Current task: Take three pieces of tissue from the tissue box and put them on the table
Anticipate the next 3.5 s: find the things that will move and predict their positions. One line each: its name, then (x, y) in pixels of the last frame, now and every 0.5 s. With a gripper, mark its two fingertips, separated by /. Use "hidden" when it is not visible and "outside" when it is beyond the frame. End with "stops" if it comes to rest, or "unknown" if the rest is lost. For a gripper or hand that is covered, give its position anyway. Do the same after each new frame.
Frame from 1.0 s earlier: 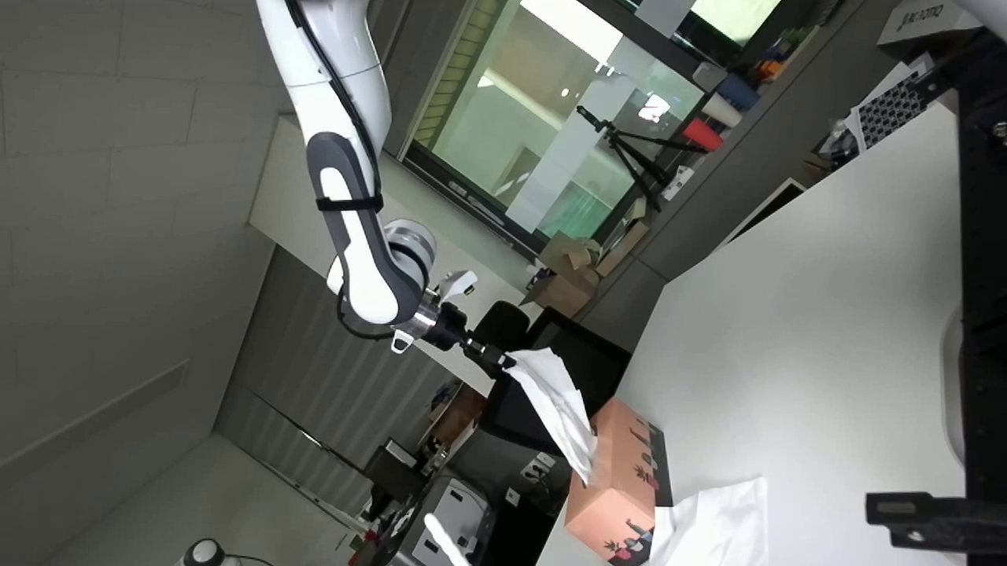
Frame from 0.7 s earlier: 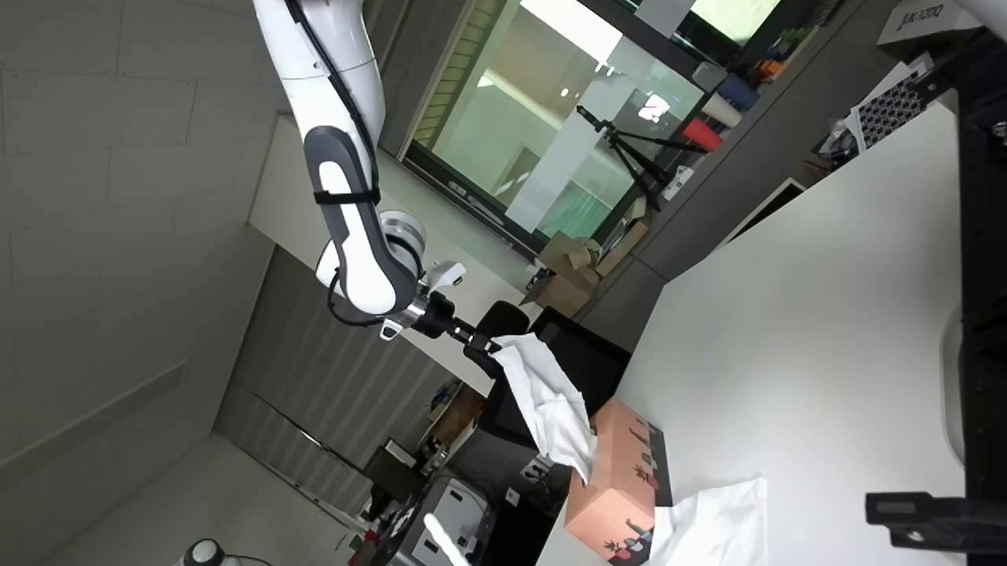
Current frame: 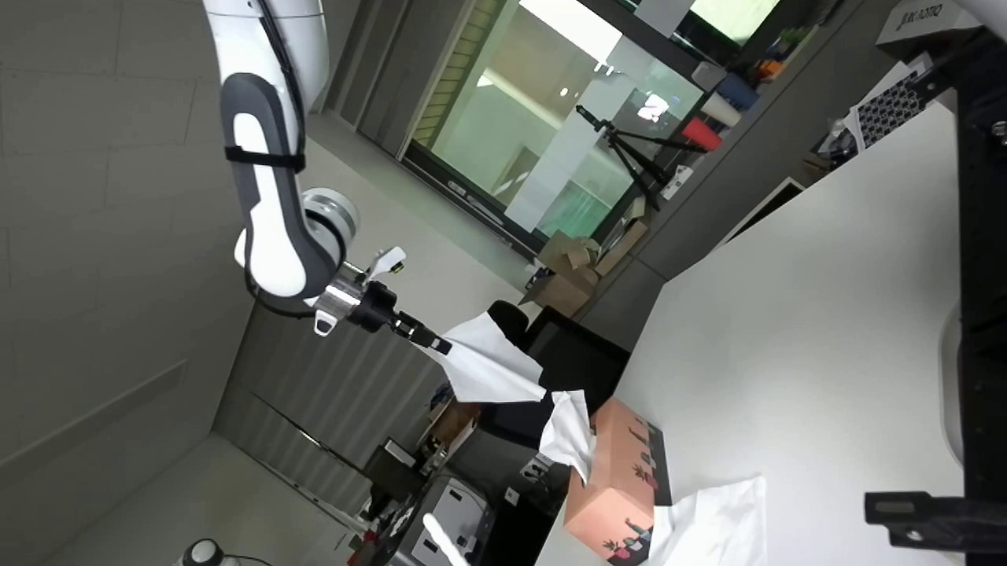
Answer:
white tissue: (485, 363) (510, 398) (603, 402) (660, 402) (688, 414) (711, 474) (740, 527) (744, 540)
black robot gripper: (450, 347)/(444, 351) (459, 362)/(452, 360) (543, 363)/(537, 362) (589, 358)/(583, 360) (609, 368)/(603, 371) (632, 419)/(625, 421) (655, 484)/(648, 486) (651, 534)/(645, 538)

